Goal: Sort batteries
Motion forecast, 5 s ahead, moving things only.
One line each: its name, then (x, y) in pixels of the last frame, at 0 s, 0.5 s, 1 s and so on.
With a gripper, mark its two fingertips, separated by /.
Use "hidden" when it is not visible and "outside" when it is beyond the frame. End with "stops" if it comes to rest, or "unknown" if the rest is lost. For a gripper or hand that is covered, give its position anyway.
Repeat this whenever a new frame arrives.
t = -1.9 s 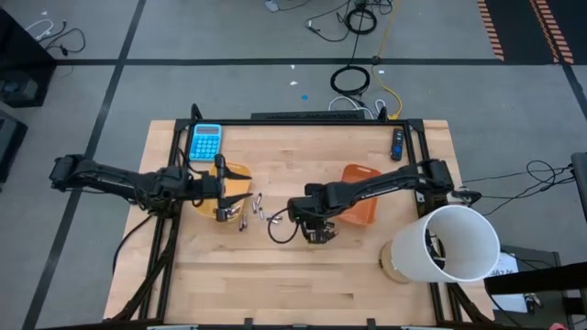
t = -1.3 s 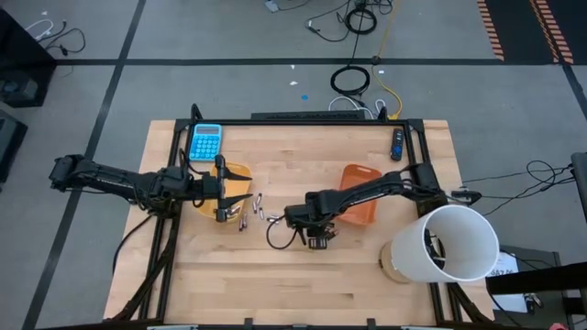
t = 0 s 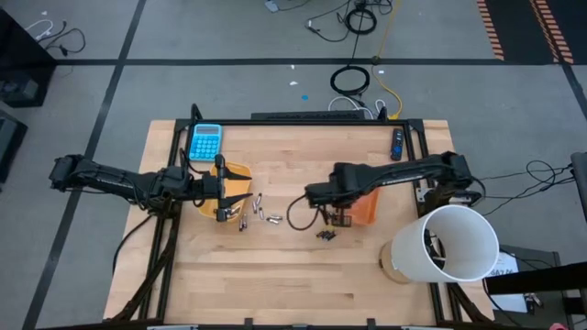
robot's right gripper: (339, 199)/(339, 198) (350, 200)/(350, 200) (356, 194)/(356, 194) (355, 196)/(356, 192) (356, 184)/(357, 179) (317, 215)/(317, 206) (313, 228)/(312, 218) (311, 224)/(312, 215) (314, 226)/(315, 217) (313, 223)/(313, 222) (316, 206)/(315, 206)

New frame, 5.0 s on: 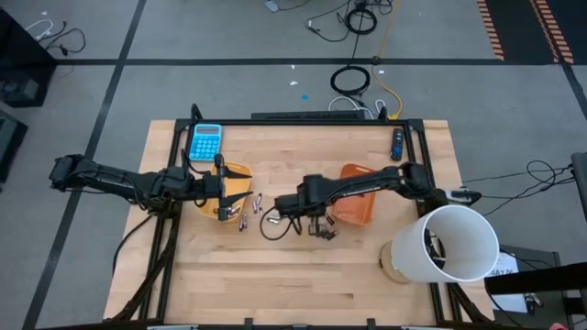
robot's right gripper: (316, 206)/(315, 206) (338, 188)/(338, 188) (356, 195)/(356, 194) (356, 191)/(356, 190) (355, 191)/(357, 187) (329, 188)/(331, 184) (322, 237)/(321, 227) (334, 244)/(331, 235) (332, 237)/(328, 229) (332, 245)/(327, 238) (335, 242)/(330, 235)

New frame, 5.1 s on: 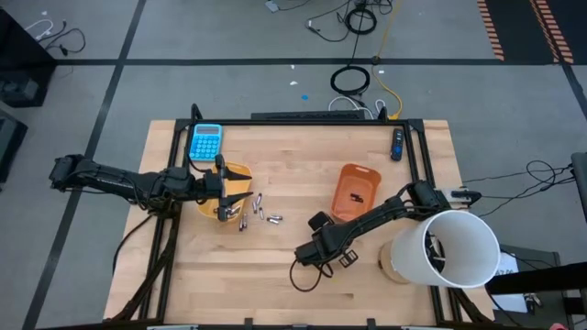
robot's right gripper: (336, 240)/(331, 234) (334, 240)/(331, 237) (333, 240)/(332, 239) (332, 231)/(332, 230) (334, 203)/(334, 202) (350, 192)/(350, 191) (354, 183)/(354, 182) (352, 183)/(352, 182) (354, 189)/(354, 186) (355, 188)/(355, 184) (327, 191)/(327, 186)

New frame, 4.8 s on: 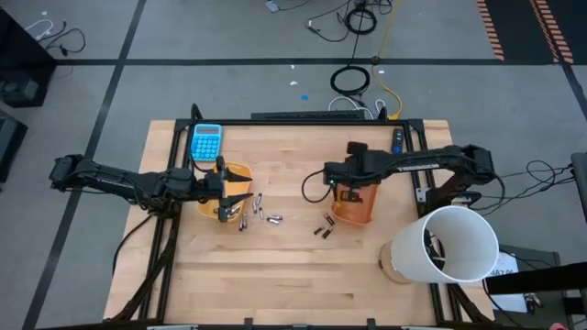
robot's right gripper: (346, 175)/(347, 170) (319, 230)/(316, 221) (328, 234)/(324, 226) (330, 236)/(327, 230) (328, 234)/(327, 233) (335, 194)/(335, 193) (352, 199)/(353, 194) (330, 190)/(331, 182) (317, 219)/(314, 204) (320, 231)/(316, 218) (320, 233)/(316, 224)

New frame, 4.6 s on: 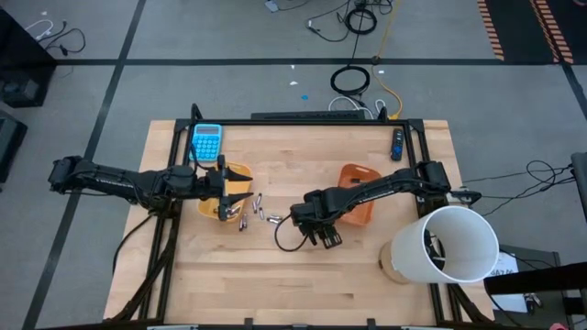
robot's right gripper: (321, 232)/(316, 220) (321, 233)/(317, 225) (319, 227)/(318, 227) (331, 190)/(331, 189) (353, 191)/(353, 191) (357, 188)/(358, 187) (355, 189)/(356, 185) (336, 182)/(337, 177) (317, 220)/(314, 206) (331, 230)/(326, 213) (329, 227)/(327, 213)

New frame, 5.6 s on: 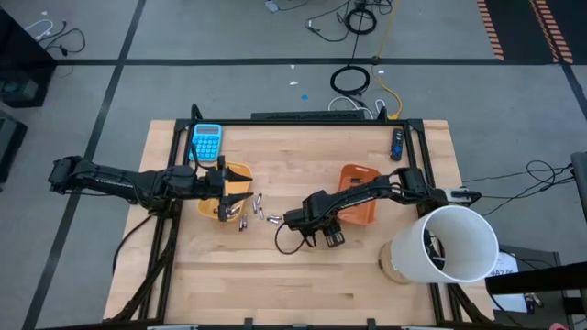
robot's left gripper: (253, 179)/(254, 193) (253, 179)/(254, 193) (253, 180)/(254, 194) (261, 169)/(265, 182) (272, 182)/(274, 193) (267, 184)/(269, 195) (260, 170)/(264, 180) (261, 171)/(266, 181) (272, 183)/(272, 194) (272, 199)/(273, 210) (281, 208)/(282, 219)
robot's right gripper: (331, 227)/(328, 219) (328, 230)/(327, 229) (320, 203)/(320, 201) (355, 193)/(355, 192) (349, 190)/(350, 187) (348, 186)/(350, 178) (331, 160)/(335, 153) (326, 160)/(330, 153) (325, 165)/(329, 158) stops

